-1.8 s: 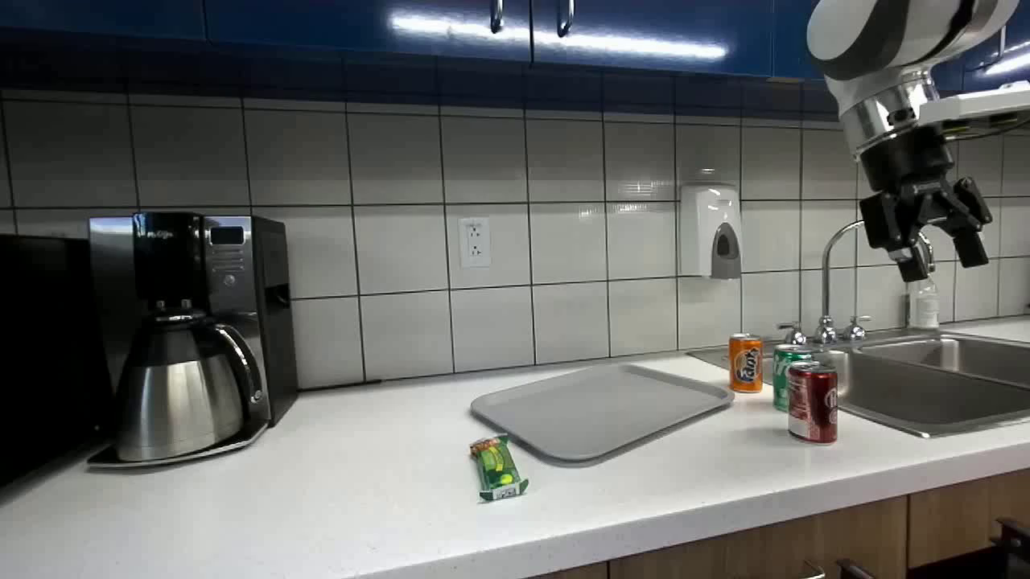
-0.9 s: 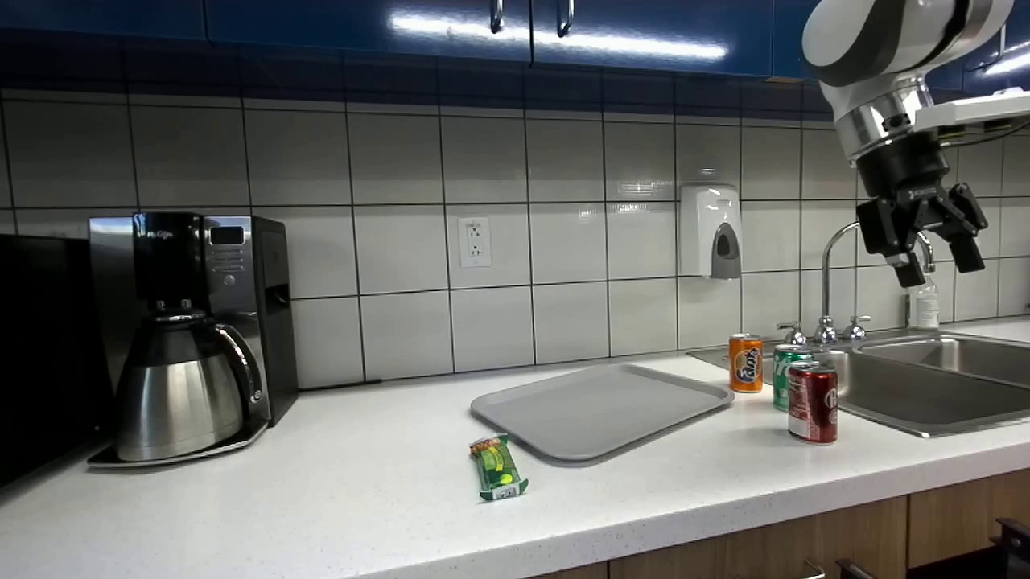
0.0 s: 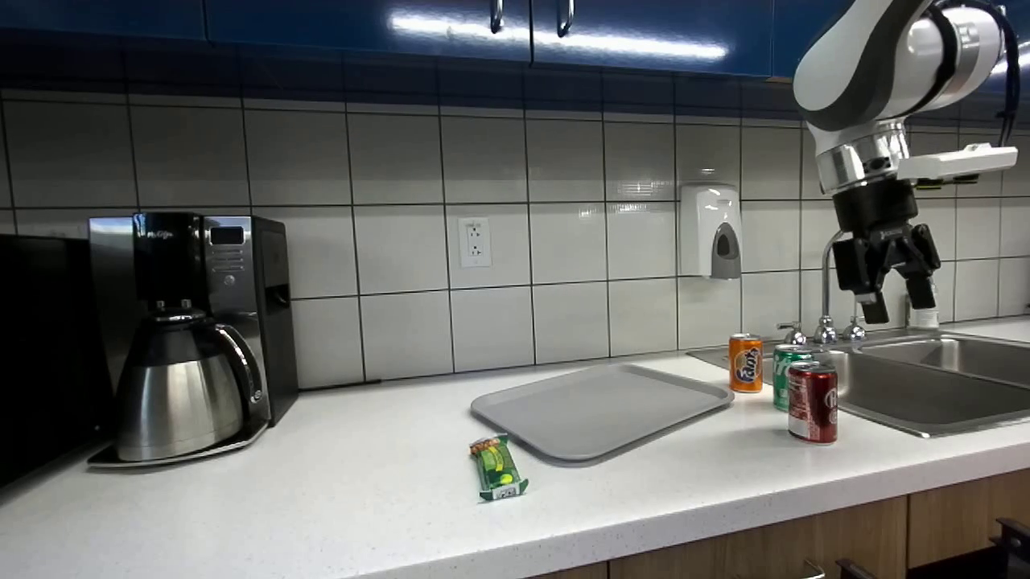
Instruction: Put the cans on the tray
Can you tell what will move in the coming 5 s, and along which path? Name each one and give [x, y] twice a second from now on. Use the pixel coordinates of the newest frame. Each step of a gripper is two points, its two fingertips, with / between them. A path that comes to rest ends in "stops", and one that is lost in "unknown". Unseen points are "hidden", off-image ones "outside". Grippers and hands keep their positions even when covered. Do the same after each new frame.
red Coca-Cola can: [813, 402] [813, 402] [813, 402] [813, 402] [813, 402] [813, 402] [813, 402] [811, 399] [802, 384] [779, 366] [741, 352]
gripper: [920, 307]/[882, 322] [902, 331]/[868, 342] [887, 348]/[854, 360] [870, 366]/[839, 379] [850, 379]/[820, 394] [829, 387]/[801, 403] [817, 396]/[798, 407] [816, 396]/[797, 407] [807, 378]/[788, 388] [788, 359]/[769, 369] [744, 346]/[728, 356]

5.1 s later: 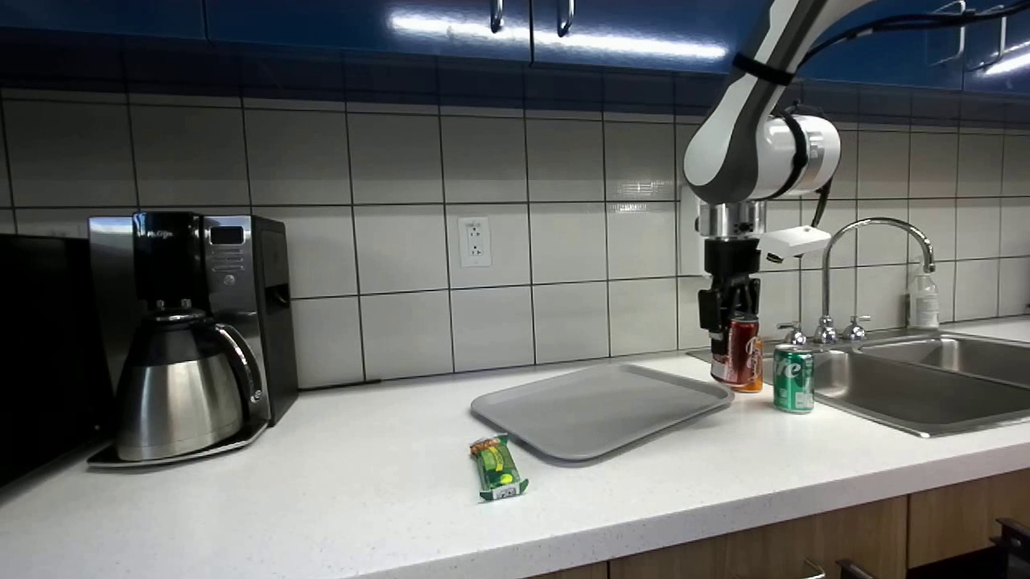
red Coca-Cola can: [736, 351] [688, 344] [656, 360] [639, 380] [628, 393] [624, 398] stops
gripper: [738, 344]/[722, 354] [691, 338]/[677, 348] [657, 352]/[645, 364] [641, 375]/[629, 386] [630, 388]/[619, 400] [627, 387]/[612, 402] [625, 377]/[607, 394] [618, 355]/[599, 371] [614, 331]/[592, 343] [646, 310]/[623, 318] [692, 291]/[667, 298]

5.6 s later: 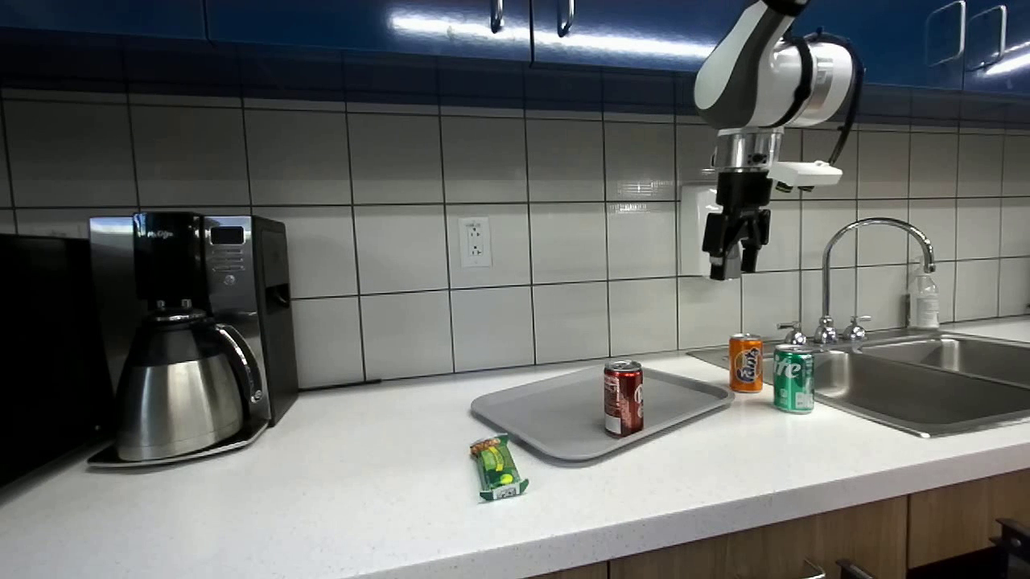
gripper: [745, 271]/[720, 280] [789, 271]/[761, 280] [816, 280]/[787, 288] [829, 288]/[801, 298] [820, 304]/[795, 313] [813, 320]/[790, 330] [805, 333]/[782, 343] [802, 348]/[779, 359] [801, 359]/[779, 371] [799, 366]/[777, 378] [798, 371]/[778, 382]

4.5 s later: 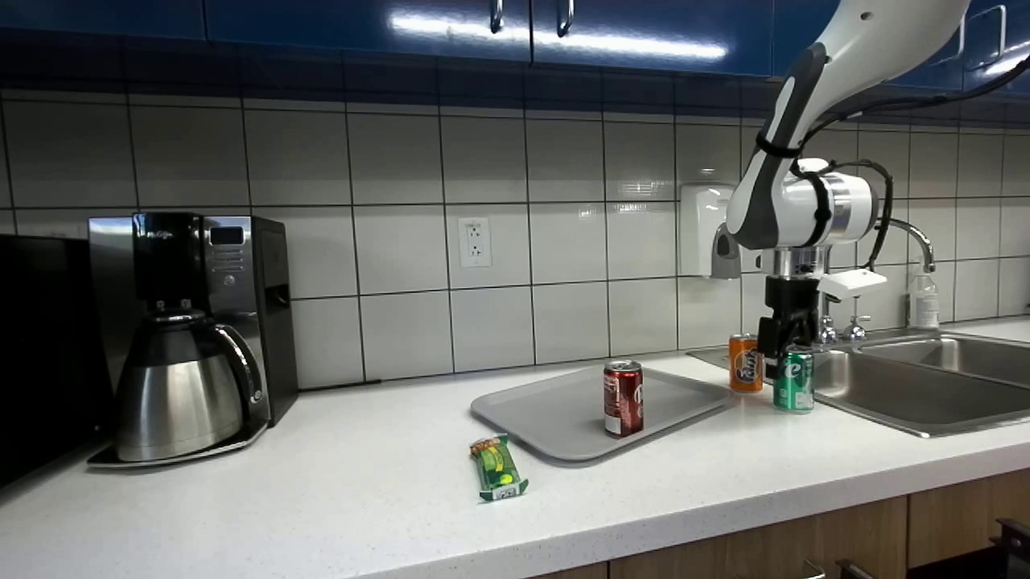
green Sprite can: [793, 380] [793, 380] [792, 378] [789, 376] [784, 363] [764, 353] [736, 354] [707, 357] [682, 360] [673, 368] [671, 373]
gripper: [799, 367]/[777, 379] [798, 371]/[778, 382] [794, 375]/[779, 383] [793, 374]/[778, 382] [786, 361]/[771, 369] [767, 347]/[753, 356] [736, 349]/[724, 358] [707, 351]/[695, 361] [682, 354]/[669, 364] [673, 360]/[660, 370] [675, 369]/[662, 381]

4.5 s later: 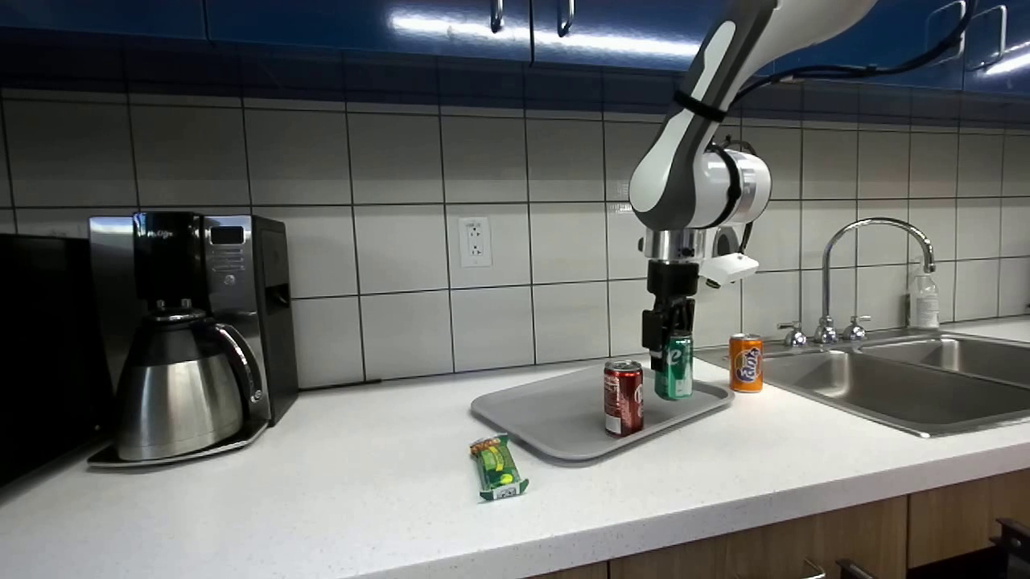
gripper: [673, 361]/[660, 371] [675, 370]/[662, 382] [670, 372]/[657, 384] [665, 375]/[651, 388] [665, 364]/[643, 381] [660, 355]/[637, 372] [659, 328]/[635, 344] [686, 305]/[660, 319] [732, 292]/[703, 306] [761, 292]/[729, 304] [765, 302]/[733, 313]

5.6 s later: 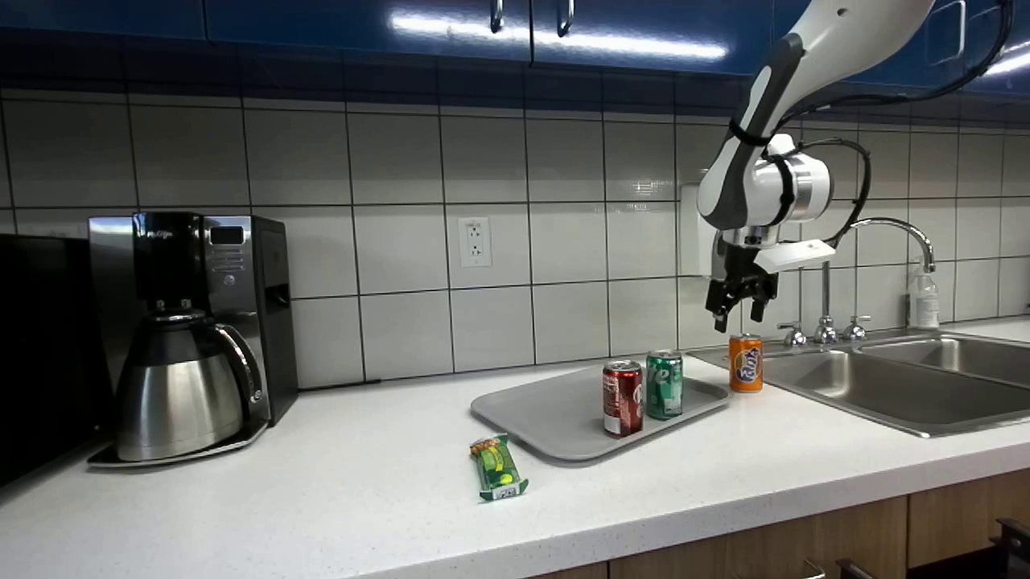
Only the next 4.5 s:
orange Fanta can: [745, 363] [745, 363] [745, 363] [746, 363] [747, 363] [746, 362] [738, 347] [726, 339] [705, 339] [685, 342]
gripper: [754, 320]/[723, 331] [754, 336]/[724, 348] [755, 351]/[725, 363] [750, 357]/[730, 366] [750, 357]/[731, 365] [749, 355]/[730, 364] [741, 340]/[722, 348] [728, 333]/[710, 341] [707, 333]/[689, 342] [686, 335]/[667, 344]

